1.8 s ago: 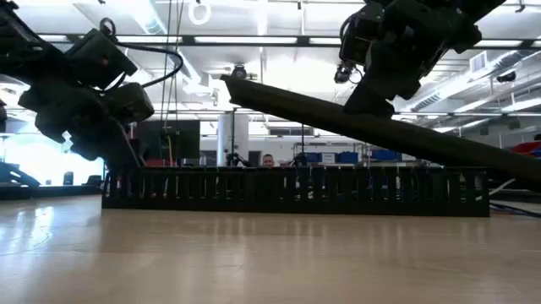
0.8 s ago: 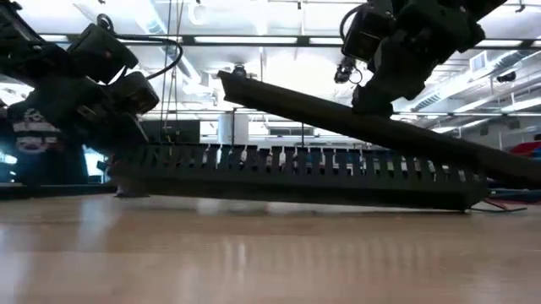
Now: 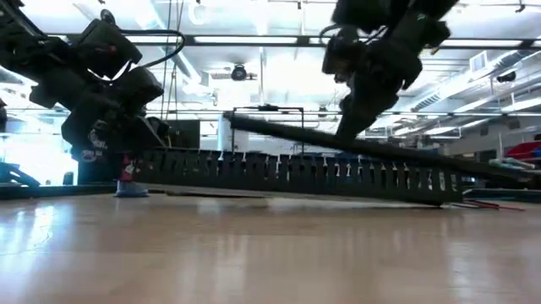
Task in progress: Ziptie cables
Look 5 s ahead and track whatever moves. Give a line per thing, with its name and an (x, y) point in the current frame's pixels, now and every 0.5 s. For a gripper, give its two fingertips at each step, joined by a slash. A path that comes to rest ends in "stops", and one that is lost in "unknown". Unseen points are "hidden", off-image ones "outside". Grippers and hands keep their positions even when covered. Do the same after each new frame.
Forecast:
black slotted cable duct: (298, 176) (292, 179) (292, 179) (293, 180) (294, 181) (295, 183) (295, 184) stops
long black duct cover: (374, 150) (363, 160) (360, 155) (358, 157) (357, 161) (356, 164) (354, 167) stops
left gripper: (159, 157)/(167, 152) (158, 161)/(166, 157) (160, 162)/(167, 158) (162, 163)/(169, 158) (164, 164)/(170, 159) (165, 165)/(171, 161) (166, 165)/(172, 161) (169, 167)/(174, 162) (180, 158)/(183, 154) (202, 144)/(204, 139) (228, 146)/(231, 141)
right gripper: (338, 147)/(334, 142) (322, 158)/(318, 153) (324, 153)/(320, 147) (328, 155)/(324, 150) (328, 159)/(324, 154) (327, 164)/(323, 159) (326, 168)/(322, 162) stops

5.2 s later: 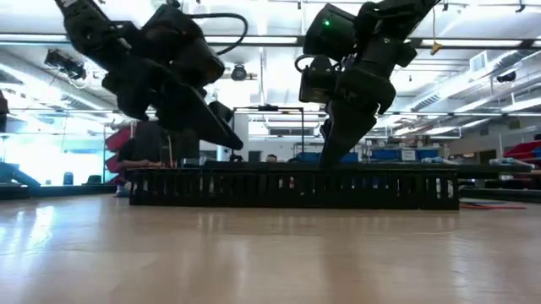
black slotted cable duct: (294, 187) (294, 187) (291, 187) (287, 187) (282, 187) (276, 187) stops
bundle of coloured cables: (320, 188) (320, 188) (317, 188) (313, 188) (306, 187) (294, 187) (288, 187) stops
left gripper: (239, 149)/(243, 144) (237, 162)/(243, 159) (235, 162)/(243, 158) (235, 162)/(243, 158) (234, 162)/(243, 157) (230, 150)/(241, 149) (236, 139)/(241, 134) (234, 144)/(238, 139) (223, 132)/(228, 137) (212, 120)/(217, 135) (203, 111)/(208, 133)
right gripper: (324, 171)/(320, 165) (324, 171)/(320, 165) (324, 164)/(320, 159) (326, 166)/(319, 159) (328, 169)/(320, 161) (332, 165)/(322, 159) (340, 150)/(326, 157) (341, 150)/(328, 157) (397, 153)/(384, 159) (454, 156)/(440, 162) (500, 160)/(486, 165)

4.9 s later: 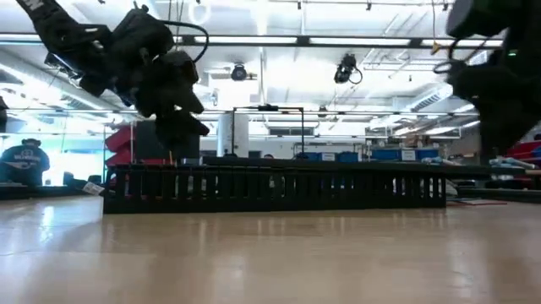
black slotted cable duct: (274, 188) (274, 188) (262, 188) (243, 187) (236, 187) (227, 187) (211, 181) (200, 169) (191, 162) (177, 161) (170, 166)
long black duct cover: (347, 166) (347, 166) (338, 166) (323, 167) (318, 167) (311, 167) (299, 157) (291, 138) (279, 126) (260, 124) (254, 133)
bundle of coloured cables: (288, 187) (288, 187) (277, 187) (257, 187) (250, 187) (241, 187) (226, 180) (215, 169) (206, 161) (193, 160) (188, 164)
left gripper: (203, 111)/(208, 133) (204, 110)/(208, 133) (205, 110)/(208, 133) (203, 111)/(207, 133) (200, 115)/(204, 136) (198, 117)/(202, 139) (198, 117)/(202, 139) (198, 117)/(201, 139) (196, 114)/(195, 134) (191, 111)/(189, 128) (181, 117)/(194, 130)
right gripper: (499, 158)/(485, 164) (507, 169)/(491, 168) (509, 177)/(490, 171) (484, 170)/(465, 160) (482, 176)/(463, 164) (478, 180)/(461, 169) (469, 159)/(466, 158) (458, 120)/(466, 131) (441, 101)/(451, 111) (422, 97)/(435, 106) (413, 112)/(427, 121)

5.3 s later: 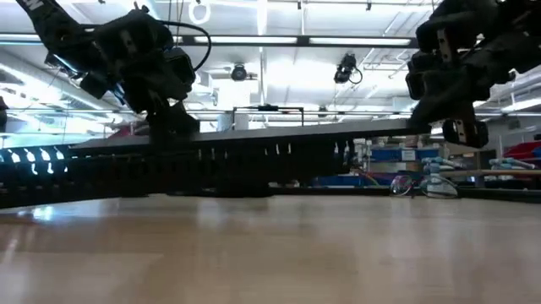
black slotted cable duct: (167, 169) (165, 169) (163, 168) (163, 167) (174, 168) (188, 171) (192, 173) (196, 174) (191, 166) (188, 169) (204, 175)
long black duct cover: (250, 139) (249, 138) (247, 137) (245, 136) (249, 141) (259, 148) (262, 149) (265, 149) (254, 142) (264, 144) (276, 157)
bundle of coloured cables: (184, 167) (183, 167) (181, 167) (181, 166) (189, 167) (199, 170) (203, 172) (206, 173) (201, 166) (199, 169) (215, 175)
left gripper: (176, 121)/(196, 131) (180, 111)/(198, 127) (185, 101)/(199, 123) (191, 92)/(205, 119) (177, 107)/(194, 127) (145, 138)/(159, 143) (132, 155)/(146, 153) (118, 172)/(132, 163) (119, 175)/(131, 160) (120, 175)/(130, 162) (130, 170)/(141, 159)
right gripper: (408, 122)/(423, 129) (403, 120)/(417, 128) (398, 118)/(412, 127) (395, 117)/(409, 124) (393, 122)/(404, 128) (391, 133)/(400, 138) (391, 135)/(399, 139) (391, 137)/(398, 141) (382, 120)/(386, 124) (397, 115)/(402, 119) (390, 100)/(404, 115)

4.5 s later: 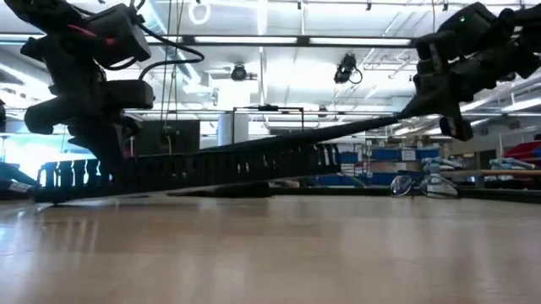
black slotted cable duct: (188, 169) (204, 175) (217, 178) (216, 172) (215, 170) (215, 172) (217, 172) (229, 169) (240, 165) (244, 173) (247, 188)
long black duct cover: (264, 144) (276, 157) (284, 167) (278, 166) (276, 165) (277, 167) (283, 157) (310, 107) (336, 57) (351, 113) (350, 122)
bundle of coloured cables: (199, 169) (215, 175) (227, 178) (226, 174) (226, 172) (225, 173) (227, 173) (239, 170) (250, 166) (256, 174) (270, 189)
left gripper: (120, 175)/(130, 162) (130, 170)/(141, 159) (138, 165)/(151, 155) (139, 160)/(151, 150) (138, 158)/(150, 149) (138, 159)/(150, 149) (140, 159)/(152, 149) (148, 157)/(161, 149) (157, 156)/(170, 149) (160, 154)/(172, 148) (167, 154)/(178, 147)
right gripper: (397, 115)/(402, 119) (390, 100)/(404, 115) (383, 87)/(403, 106) (378, 93)/(385, 90) (377, 141)/(369, 135) (388, 175)/(378, 166) (394, 174)/(384, 165) (414, 125)/(403, 127) (434, 76)/(422, 89) (457, 111)/(436, 122) (458, 119)/(437, 131)

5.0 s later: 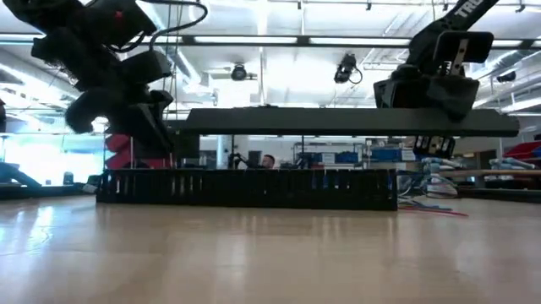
long black duct cover: (350, 122) (341, 130) (337, 134) (331, 136) (326, 138) (314, 149) (313, 142) (320, 122) (318, 117) (304, 129) (296, 127)
left gripper: (167, 154)/(178, 147) (171, 152)/(181, 142) (179, 137)/(181, 135) (190, 124)/(180, 128) (202, 110)/(179, 121) (190, 104)/(178, 112) (195, 94)/(186, 100) (206, 80)/(199, 86) (212, 79)/(205, 84) (217, 89)/(213, 92) (220, 87)/(216, 90)
right gripper: (458, 119)/(437, 131) (445, 134)/(427, 144) (432, 140)/(418, 148) (421, 144)/(409, 149) (410, 147)/(401, 151) (370, 126)/(362, 111) (351, 111)/(341, 97) (339, 105)/(324, 108) (308, 104)/(298, 106) (290, 96)/(283, 89) (292, 123)/(286, 119)

